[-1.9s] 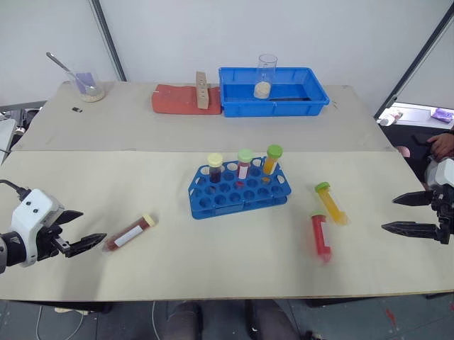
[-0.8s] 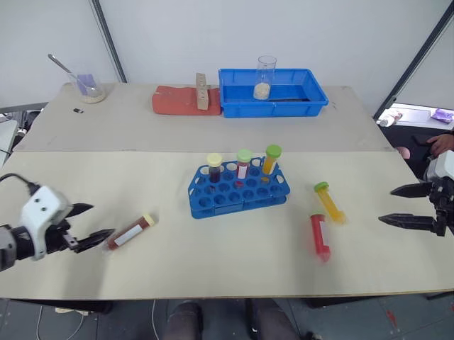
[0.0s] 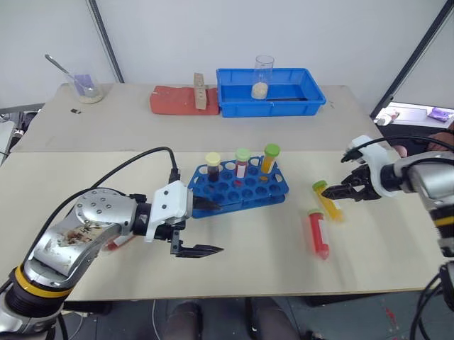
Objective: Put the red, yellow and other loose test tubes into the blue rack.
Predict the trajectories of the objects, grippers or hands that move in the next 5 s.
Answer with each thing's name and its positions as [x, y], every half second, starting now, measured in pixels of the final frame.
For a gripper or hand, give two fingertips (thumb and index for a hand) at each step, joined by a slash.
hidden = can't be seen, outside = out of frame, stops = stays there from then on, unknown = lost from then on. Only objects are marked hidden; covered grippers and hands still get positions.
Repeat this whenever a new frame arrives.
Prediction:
yellow test tube with green cap: [330, 203] [331, 200] [311, 185] [291, 170] [281, 166] [274, 169] [277, 182] stops
left gripper: [224, 249]/[222, 208] [236, 254]/[236, 211] [229, 239]/[227, 200] [223, 225]/[218, 189] [226, 224]/[218, 189] [226, 225]/[217, 191] [233, 221]/[223, 188] [235, 244]/[231, 205] [242, 258]/[243, 215] [248, 259]/[250, 217] [248, 260]/[250, 218]
right gripper: [321, 194]/[339, 184] [319, 194]/[326, 189] [299, 178]/[310, 172] [280, 162]/[293, 154] [272, 158]/[285, 151] [265, 160]/[280, 156] [262, 178]/[286, 171] [291, 204]/[309, 199] [309, 218]/[324, 215] [305, 225]/[320, 221] [307, 228]/[317, 222]

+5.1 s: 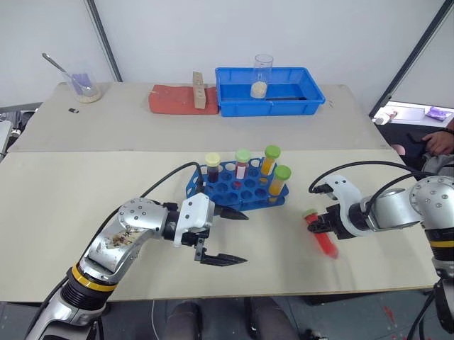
red test tube with light green cap: [321, 234] [260, 181] [250, 177] [243, 174] [245, 184] [246, 188] [248, 188] [250, 188] stops
brown test tube with cream cap: hidden [126, 233] [126, 233] [126, 233] [126, 233] [126, 233] [125, 232] [125, 232] [136, 225] [195, 192] [225, 178]
left gripper: [248, 261]/[250, 219] [207, 217]/[200, 183] [210, 218]/[202, 183] [211, 220]/[202, 186] [209, 219]/[199, 187] [148, 230]/[139, 198] [147, 230]/[139, 205] [146, 230]/[140, 212] [157, 223]/[150, 209] [210, 185]/[204, 172] [238, 168]/[229, 158]
right gripper: [308, 228]/[316, 222] [248, 181]/[262, 171] [240, 173]/[255, 167] [233, 172]/[249, 166] [235, 180]/[253, 175] [242, 221]/[257, 196] [238, 234]/[248, 204] [233, 246]/[239, 211] [236, 251]/[241, 215] [257, 248]/[263, 215] [267, 245]/[276, 214]
human hand: [422, 139]/[426, 150] [421, 139]/[424, 150] [421, 139]/[425, 151] [421, 139]/[424, 150] [421, 139]/[425, 150] [421, 139]/[425, 150] [427, 141]/[430, 152] [434, 144]/[435, 155] [438, 145]/[438, 156] stops

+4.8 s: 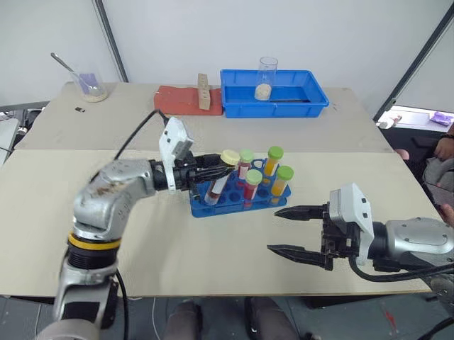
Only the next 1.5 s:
brown test tube with cream cap: [221, 178] [231, 178] [228, 180] [225, 184]
left gripper: [235, 168]/[227, 157] [243, 169]/[233, 159] [240, 171]/[230, 162] [235, 177]/[222, 169]
right gripper: [267, 246]/[274, 214] [268, 244]/[278, 213] [271, 237]/[284, 208] [268, 231]/[281, 203]

